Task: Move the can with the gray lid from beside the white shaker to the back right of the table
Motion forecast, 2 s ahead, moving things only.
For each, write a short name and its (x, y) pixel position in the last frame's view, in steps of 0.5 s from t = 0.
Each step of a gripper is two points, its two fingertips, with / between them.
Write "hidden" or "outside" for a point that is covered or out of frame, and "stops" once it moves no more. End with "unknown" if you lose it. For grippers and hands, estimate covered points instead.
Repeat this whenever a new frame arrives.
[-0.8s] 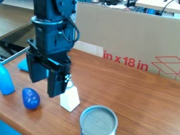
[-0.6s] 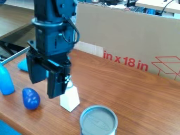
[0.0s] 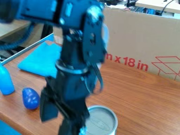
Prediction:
can with gray lid: (98, 125) (101, 123) (112, 110) (124, 97) (135, 84)
black robot gripper: (48, 120)/(66, 134) outside outside outside (116, 85)/(135, 94)

